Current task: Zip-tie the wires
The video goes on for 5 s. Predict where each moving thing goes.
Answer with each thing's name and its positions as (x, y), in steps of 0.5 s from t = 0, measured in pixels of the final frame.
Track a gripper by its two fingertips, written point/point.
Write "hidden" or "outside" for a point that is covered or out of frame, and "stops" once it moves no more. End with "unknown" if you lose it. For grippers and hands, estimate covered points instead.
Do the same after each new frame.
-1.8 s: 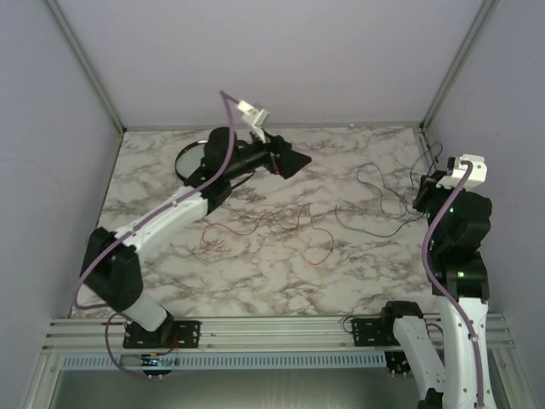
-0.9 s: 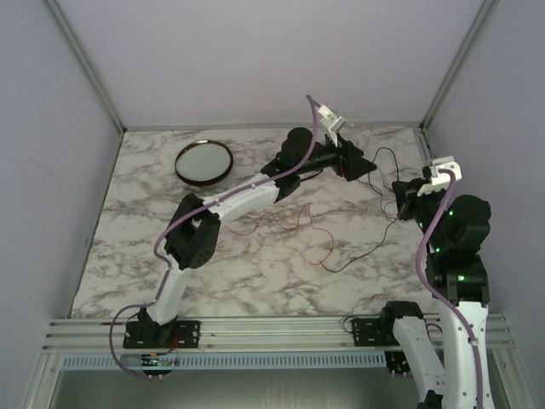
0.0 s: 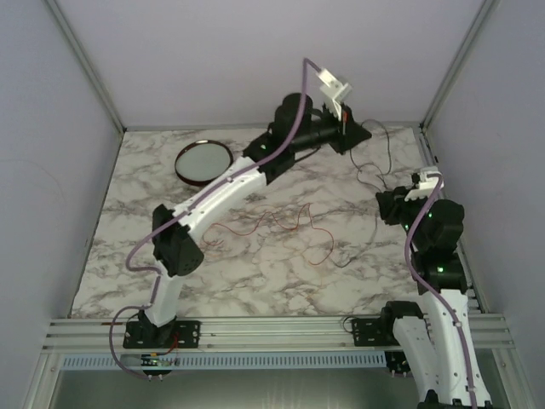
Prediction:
black wire: (372, 186) (371, 178) (370, 169) (361, 163) (343, 158) (318, 160) (281, 193) (271, 215) (272, 219) stops
robot's left gripper: (371, 135)/(371, 135) (379, 116)/(379, 116) (383, 113)/(383, 113) (383, 104)/(384, 105) (372, 89)/(372, 89) (243, 123)/(243, 123) (197, 200)/(197, 200) (205, 229)/(205, 229) (204, 241)/(208, 239) (187, 230)/(209, 221) (183, 180)/(209, 173)
robot's right gripper: (376, 193)/(383, 192) (356, 202)/(383, 197) (346, 210)/(372, 205) (338, 212)/(361, 206) (348, 215)/(348, 215) (359, 191)/(360, 191) (337, 207)/(338, 207) (335, 218)/(335, 218) (328, 219)/(334, 218) (330, 209)/(348, 207) (375, 204)/(394, 208)

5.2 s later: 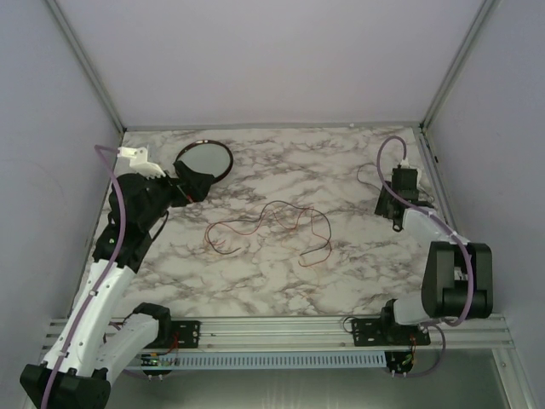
thin purple wire: (392, 191) (392, 191) (390, 193) (384, 201) (382, 203) (382, 203) (382, 203) (382, 203) (382, 203) (382, 203) (382, 196)
robot's left gripper: (187, 180)/(212, 175) (191, 179)/(216, 175) (197, 174)/(220, 172) (267, 180)/(286, 188) (322, 186)/(340, 194) (311, 176)/(330, 185) (309, 179)/(329, 190) (308, 180)/(327, 192) (308, 181)/(328, 193) (309, 182)/(328, 194) (317, 193)/(336, 206)
robot's right gripper: (382, 210)/(396, 213) (383, 212)/(388, 214) (390, 209)/(390, 209) (399, 185)/(399, 185) (388, 193)/(395, 196) (370, 230)/(379, 233) (373, 233)/(374, 233) (380, 222)/(386, 223) (378, 229)/(384, 231) (375, 233)/(376, 233) (380, 207)/(380, 207)

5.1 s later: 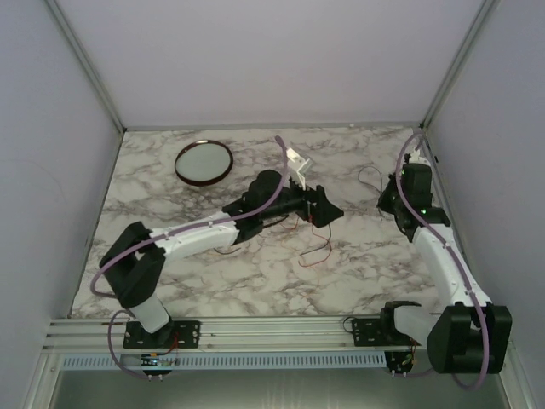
thin purple wire: (381, 194) (381, 194) (380, 194) (380, 197) (366, 195) (355, 185) (351, 182) (349, 177) (335, 177) (311, 187) (295, 187)
robot's left gripper: (325, 198)/(343, 212) (355, 205)/(371, 217) (373, 212)/(379, 216) (372, 213)/(372, 213) (365, 173)/(365, 173) (363, 153)/(364, 153) (368, 152)/(368, 153) (366, 142)/(366, 142) (299, 111)/(299, 111) (254, 116)/(254, 116) (259, 116)/(259, 116)
robot's right gripper: (380, 199)/(381, 199) (376, 196)/(377, 196) (373, 197)/(373, 198) (372, 195)/(380, 199) (381, 185)/(406, 194) (359, 201)/(383, 200) (335, 207)/(354, 198) (336, 200)/(345, 197) (352, 187)/(352, 187) (362, 180)/(368, 179) (335, 219)/(349, 217)

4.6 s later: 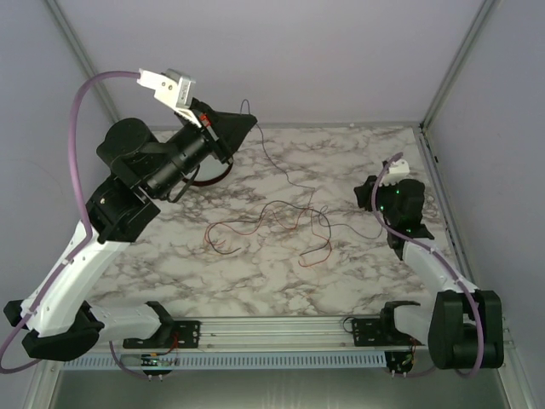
thin purple wire: (305, 189) (291, 186) (289, 187) (291, 187) (296, 186) (309, 186) (308, 186) (306, 175) (310, 199) (314, 217) (319, 222)
robot's left gripper: (255, 116)/(255, 116) (260, 116)/(260, 116) (259, 115)/(259, 115) (259, 115)/(259, 116) (259, 115)/(259, 116) (259, 116)/(260, 116) (254, 129)/(254, 129) (191, 129)/(191, 129) (193, 192)/(193, 192) (200, 209)/(201, 209) (195, 231)/(201, 229)
robot's right gripper: (354, 188)/(364, 187) (335, 223)/(349, 221) (332, 221)/(346, 216) (332, 226)/(346, 220) (332, 225)/(342, 220) (338, 222)/(338, 222) (367, 190)/(367, 189) (391, 183)/(392, 183) (380, 202)/(380, 202) (383, 207)/(384, 206) (381, 217)/(382, 217)

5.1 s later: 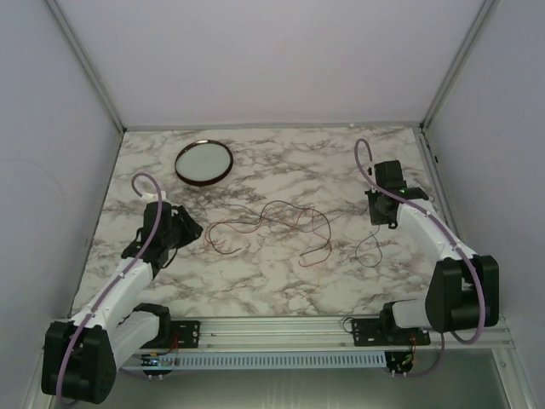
thin purple wire: (320, 223) (320, 222) (321, 222) (322, 222) (322, 222) (322, 222) (335, 220) stops
thin white wire: (419, 198) (419, 198) (419, 198) (419, 198) (419, 198) (418, 198) (417, 200) (413, 202) (399, 200) (382, 197) (372, 192)
robot's left gripper: (192, 232)/(201, 227) (183, 198)/(207, 194) (186, 171)/(210, 177) (231, 188)/(251, 189) (262, 193)/(281, 190) (265, 197)/(285, 193) (264, 202)/(283, 198) (261, 207)/(281, 204) (301, 142)/(320, 153) (358, 169)/(372, 186) (378, 177)/(378, 177)
robot's right gripper: (379, 221)/(379, 221) (374, 218)/(386, 217) (379, 201)/(396, 202) (394, 207)/(409, 211) (397, 213)/(408, 217) (400, 216)/(401, 217) (429, 191)/(430, 191) (448, 168)/(448, 168) (403, 156)/(403, 156) (377, 163)/(378, 162) (374, 165)/(375, 165)

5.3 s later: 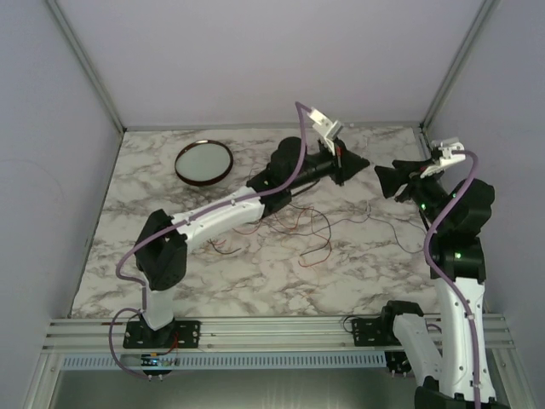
thin purple wire: (339, 220) (339, 220) (339, 220) (338, 220) (335, 219) (327, 217) (321, 219) (315, 223) stops
thin white wire: (370, 184) (359, 153) (359, 152) (359, 152) (352, 152) (315, 153) (295, 172) (272, 202) (262, 216) stops
robot's left gripper: (368, 161)/(368, 161) (361, 104)/(361, 104) (359, 102)/(359, 102) (359, 100)/(359, 100) (358, 98)/(358, 98) (303, 92)/(303, 92) (243, 140)/(243, 140) (210, 179)/(210, 179) (201, 209)/(201, 209) (197, 219)/(197, 219) (197, 226)/(198, 225)
robot's right gripper: (375, 166)/(391, 161) (362, 192)/(388, 182) (346, 207)/(366, 202) (332, 206)/(351, 207) (321, 194)/(328, 195) (350, 172)/(351, 172) (372, 174)/(373, 173) (341, 199)/(341, 198) (336, 213)/(336, 213) (331, 223)/(336, 220) (312, 201)/(325, 194)

